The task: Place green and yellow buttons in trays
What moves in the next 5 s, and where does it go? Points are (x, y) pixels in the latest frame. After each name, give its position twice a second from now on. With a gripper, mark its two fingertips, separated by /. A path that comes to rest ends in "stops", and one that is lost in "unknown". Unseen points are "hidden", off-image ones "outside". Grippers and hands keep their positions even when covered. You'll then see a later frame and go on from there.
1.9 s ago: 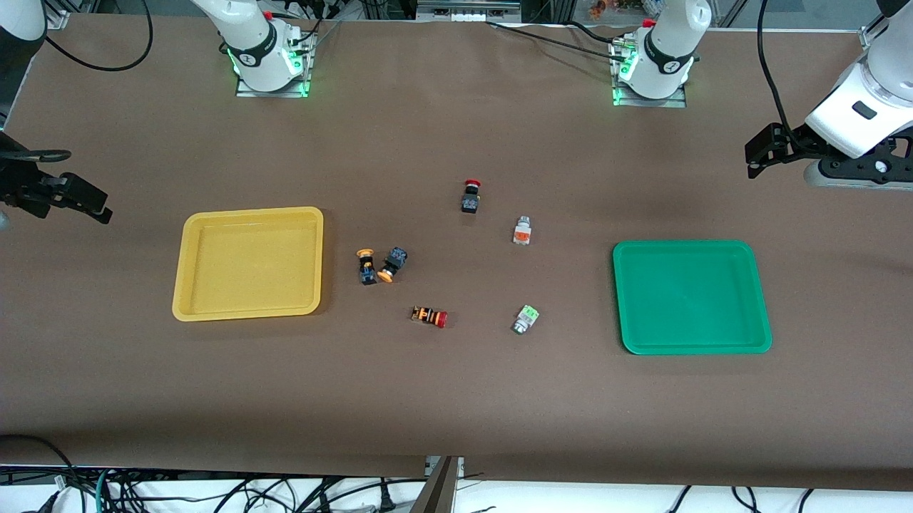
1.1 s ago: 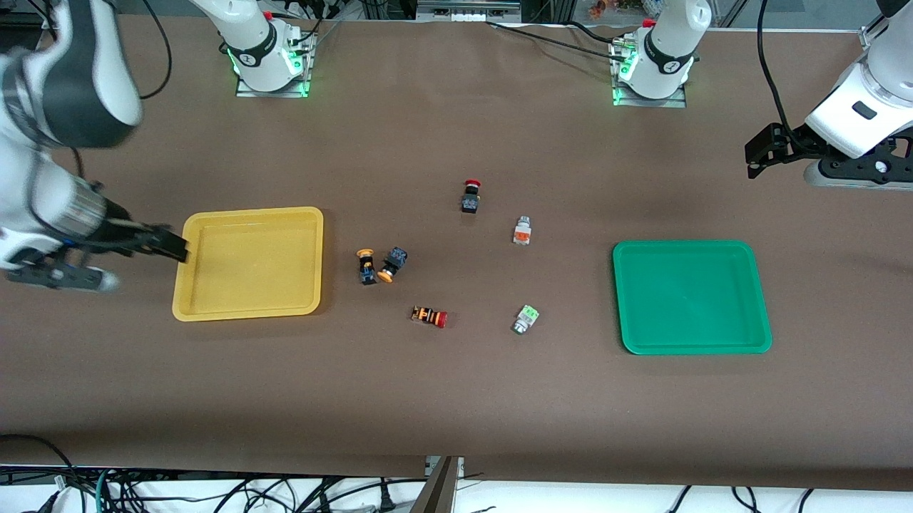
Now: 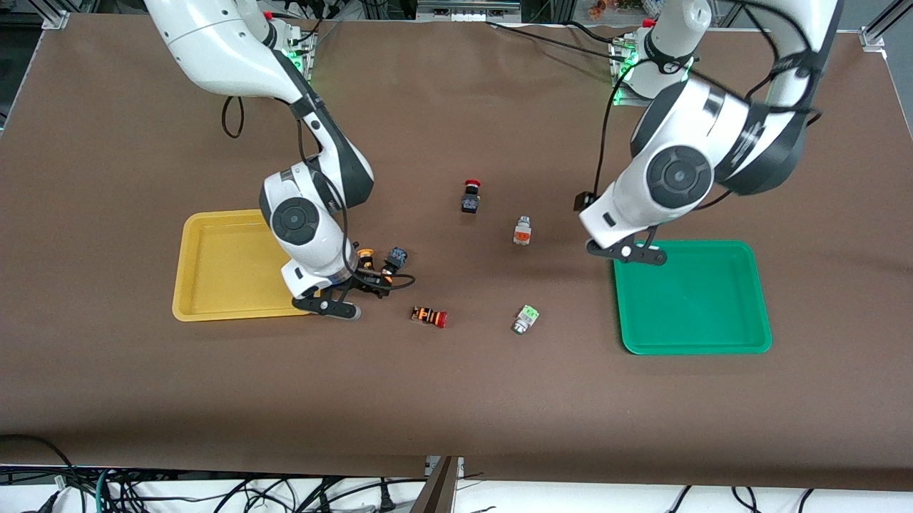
yellow-capped black button: (367, 265) (367, 265) (367, 265) (367, 265) (367, 265) (367, 265) (352, 265) (297, 267) (228, 273) stops
white button with orange patch: (522, 231) (522, 231) hidden hidden hidden hidden hidden hidden (653, 278) hidden hidden
robot's left gripper: (587, 211)/(632, 218) (534, 241)/(573, 250) (508, 233)/(543, 241) (507, 224)/(542, 231) (513, 229)/(530, 233) (544, 237)/(561, 239) (642, 264)/(660, 267) (646, 272)/(662, 277) (641, 279)/(672, 288) (598, 294)/(638, 312) (525, 297)/(560, 318)
robot's right gripper: (342, 287)/(379, 295) (353, 276)/(389, 280) (339, 277)/(377, 277) (337, 268)/(374, 267) (343, 266)/(373, 265) (352, 268)/(369, 267) (356, 272)/(369, 271) (289, 273)/(303, 272) (221, 270)/(234, 269) (213, 270)/(231, 269) (208, 270)/(242, 271)

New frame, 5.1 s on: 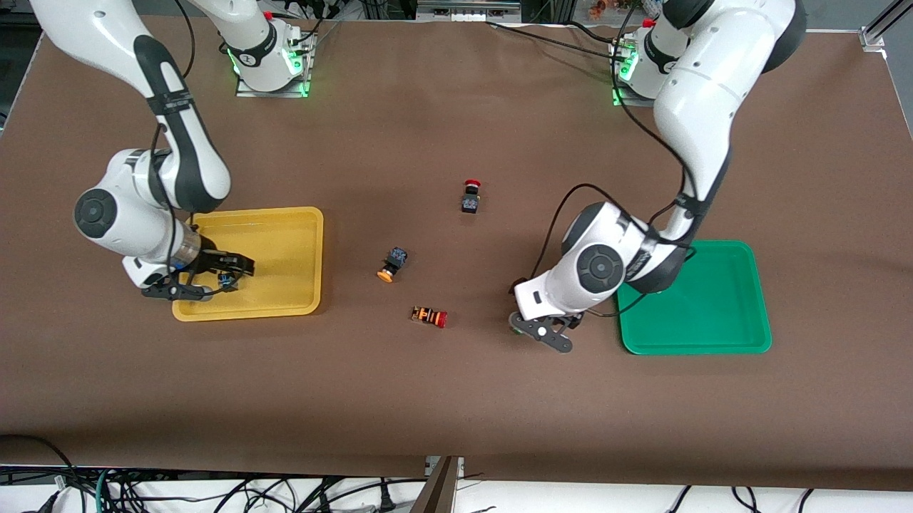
yellow-capped black button: (392, 264) (392, 264) (392, 264) (392, 264) (392, 264) (391, 264) (337, 282) (294, 273) (289, 269) (286, 266) (282, 264)
robot's left gripper: (520, 299)/(555, 319) (497, 301)/(530, 318) (507, 309)/(541, 327) (522, 318)/(539, 327) (546, 320)/(559, 326) (650, 307)/(665, 315) (699, 304)/(711, 312) (693, 301)/(720, 319) (712, 274)/(760, 294) (750, 217)/(811, 226) (764, 176)/(825, 177)
robot's right gripper: (215, 270)/(248, 272) (279, 268)/(311, 279) (340, 264)/(368, 282) (377, 260)/(402, 281) (379, 262)/(401, 279) (382, 270)/(394, 279) (325, 281)/(341, 287) (286, 280)/(302, 284) (272, 272)/(288, 275) (255, 268)/(284, 275) (226, 268)/(267, 278)

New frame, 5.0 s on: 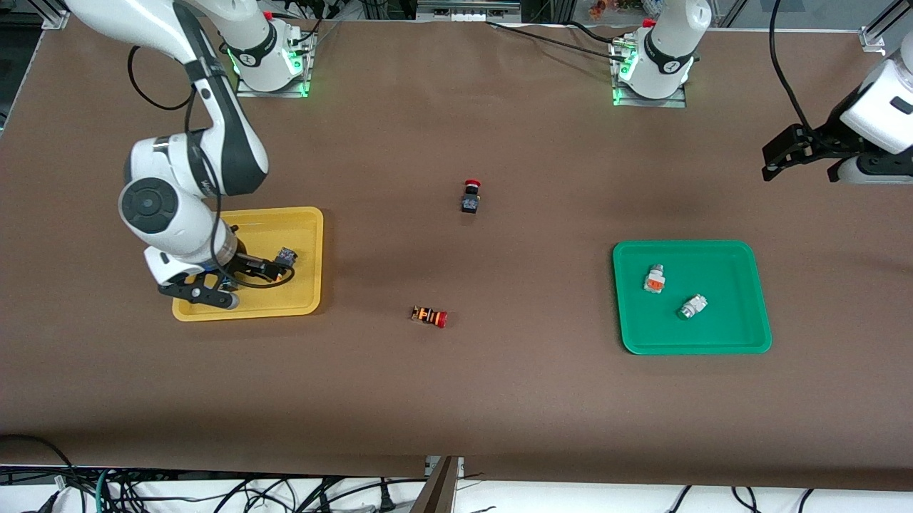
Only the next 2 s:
robot's right gripper: (227, 268)/(268, 278) (171, 265)/(221, 271) (75, 250)/(132, 252) (46, 204)/(101, 207) (45, 210)/(99, 212)

